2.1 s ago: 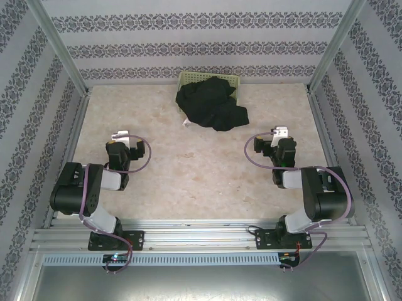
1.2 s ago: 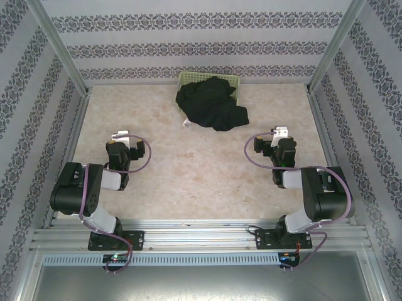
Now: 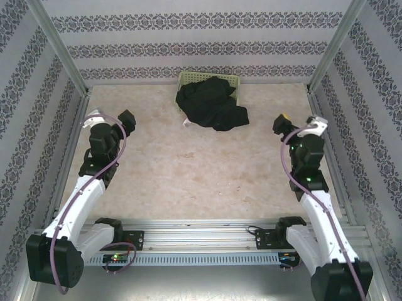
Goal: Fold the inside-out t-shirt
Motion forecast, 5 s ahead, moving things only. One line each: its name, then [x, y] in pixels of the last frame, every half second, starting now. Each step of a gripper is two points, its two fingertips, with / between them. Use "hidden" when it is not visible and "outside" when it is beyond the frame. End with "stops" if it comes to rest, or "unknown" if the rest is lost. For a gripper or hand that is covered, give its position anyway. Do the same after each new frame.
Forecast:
black t-shirt: [211, 105] [211, 105] [211, 105] [211, 105] [208, 107] [202, 112] [195, 116] [193, 129] [195, 147] [195, 150] [195, 150]
green plastic basket: [208, 93] [208, 93] [208, 93] [208, 93] [208, 93] hidden hidden hidden [208, 93] [210, 94] [228, 99]
robot's left gripper: [106, 125]/[125, 113] [126, 152]/[143, 142] [133, 154]/[150, 145] [135, 154]/[151, 146] [134, 155]/[151, 146] [134, 155]/[151, 146] [131, 153]/[148, 145] [115, 156]/[132, 146] [148, 157]/[165, 152] [155, 159]/[171, 156] [156, 159]/[170, 156]
robot's right gripper: [283, 115]/[304, 125] [247, 118]/[269, 123] [214, 96]/[234, 98] [203, 91]/[221, 93] [209, 92]/[210, 92] [205, 63]/[206, 63] [201, 27]/[202, 26] [173, 117]/[178, 115] [199, 93]/[217, 92] [212, 98]/[228, 102] [230, 99]/[246, 104]

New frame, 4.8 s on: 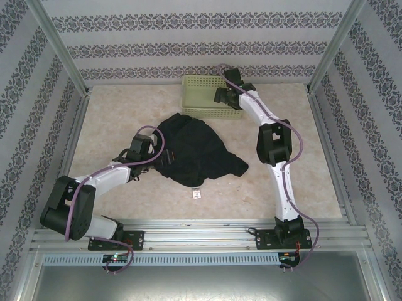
black t-shirt: [195, 150] [195, 150] [193, 152] [191, 154] [189, 155] [188, 152] [191, 151] [200, 150] [206, 149] [197, 147] [194, 165]
green plastic basket: [213, 96] [249, 103] [258, 105] [266, 107] [273, 108] stops
robot's left gripper: [156, 159]/[170, 156] [156, 158]/[170, 155] [164, 159]/[173, 157] [176, 148]/[177, 148] [167, 138]/[167, 138] [156, 141]/[157, 141] [169, 144]/[183, 145] [155, 167]/[169, 168] [165, 164]/[165, 164] [126, 121]/[126, 121] [138, 145]/[138, 145]
robot's right gripper: [221, 98]/[236, 102] [257, 106]/[272, 113] [276, 105]/[293, 113] [222, 133]/[242, 130] [207, 174]/[225, 167] [217, 161]/[217, 161] [239, 145]/[240, 145] [245, 148]/[245, 148] [252, 149]/[252, 149] [272, 133]/[272, 133] [238, 145]/[238, 145]

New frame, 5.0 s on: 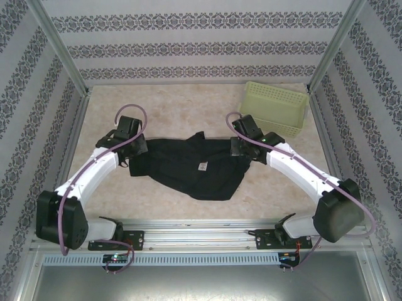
black t-shirt: [194, 165] [194, 142] [187, 148] [179, 153] [178, 151] [178, 147] [178, 144] stops
robot's left gripper: [138, 145]/[138, 145] [108, 116]/[108, 116] [71, 102]/[71, 102] [111, 80]/[111, 80] [123, 108]/[123, 108] [125, 93]/[132, 89] [127, 112]/[140, 103] [142, 156]/[156, 149] [143, 175]/[154, 170] [152, 160]/[161, 156] [147, 163]/[161, 161]
robot's right gripper: [238, 145]/[238, 145] [257, 121]/[257, 121] [274, 109]/[274, 109] [230, 83]/[230, 83] [217, 102]/[217, 102] [215, 76]/[227, 79] [209, 104]/[225, 105] [207, 163]/[225, 160] [215, 181]/[229, 180] [214, 155]/[222, 155] [212, 182]/[224, 180]

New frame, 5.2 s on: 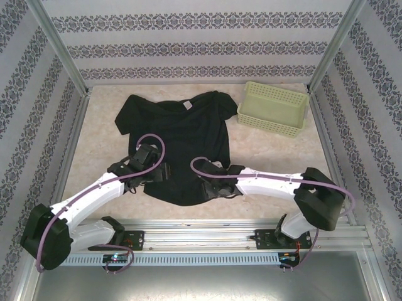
black t-shirt: [179, 144] [179, 143] [179, 142] [178, 140] [178, 138] [178, 136] [178, 136] [182, 136] [186, 138] stops
robot's left gripper: [151, 171]/[165, 170] [154, 177]/[168, 177] [179, 180]/[194, 189] [184, 180]/[202, 194] [181, 172]/[190, 176] [178, 168]/[188, 173] [179, 174]/[184, 177] [200, 158]/[200, 158] [201, 160]/[201, 160] [199, 152]/[199, 152] [199, 149]/[199, 149]
robot's right gripper: [208, 191]/[220, 189] [209, 191]/[211, 191] [209, 182]/[209, 182] [207, 174]/[207, 174] [212, 170]/[212, 170] [215, 165]/[216, 165] [216, 164]/[217, 164] [231, 162]/[232, 162] [235, 160]/[246, 161] [206, 184]/[219, 179] [193, 195]/[205, 184]

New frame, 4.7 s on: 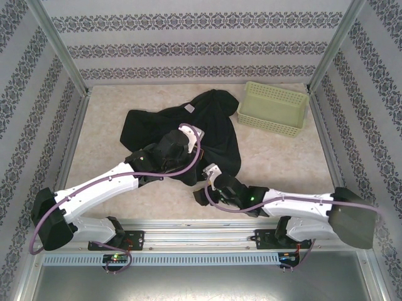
black t-shirt: [187, 138] [185, 137] [184, 136] [187, 138] [189, 140] [188, 141] [187, 143] [181, 146] [175, 147] [177, 148] [179, 155]
robot's left gripper: [200, 150]/[200, 150] [197, 149]/[197, 149] [192, 148]/[192, 148] [199, 137]/[199, 137] [199, 130]/[199, 130] [193, 127]/[193, 127] [187, 126]/[187, 126] [196, 118]/[196, 118] [199, 114]/[199, 114] [182, 107]/[182, 107] [138, 98]/[138, 98]
robot's right gripper: [196, 191]/[208, 183] [194, 186]/[207, 175] [201, 171]/[215, 160] [193, 152]/[208, 144] [187, 141]/[204, 137] [191, 139]/[207, 137] [189, 145]/[205, 143] [179, 138]/[196, 136] [171, 141]/[188, 138] [177, 141]/[182, 140] [192, 154]/[192, 153]

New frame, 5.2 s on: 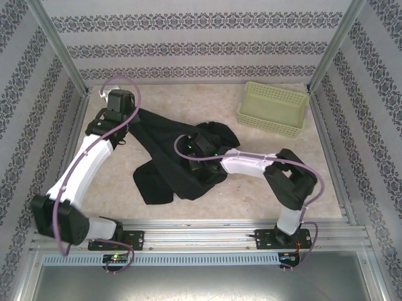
black t-shirt: [180, 158] [183, 164] [185, 166] [184, 167] [181, 168] [179, 166] [177, 159] [177, 157] [176, 154] [177, 151] [179, 152]
robot's left gripper: [124, 110]/[124, 110] [137, 146]/[143, 142] [164, 159]/[178, 160] [176, 155]/[183, 155] [158, 141]/[158, 141] [155, 148]/[155, 148] [164, 118]/[164, 118] [149, 134]/[149, 134] [136, 134]/[136, 134] [146, 134]/[157, 129] [165, 153]/[179, 150]
robot's right gripper: [194, 157]/[194, 157] [191, 158]/[191, 158] [188, 158]/[188, 158] [186, 160]/[186, 160] [189, 163]/[189, 163] [187, 165]/[187, 165] [183, 167]/[183, 167] [196, 155]/[196, 155] [220, 150]/[221, 150] [209, 156]/[209, 156] [208, 160]/[209, 160]

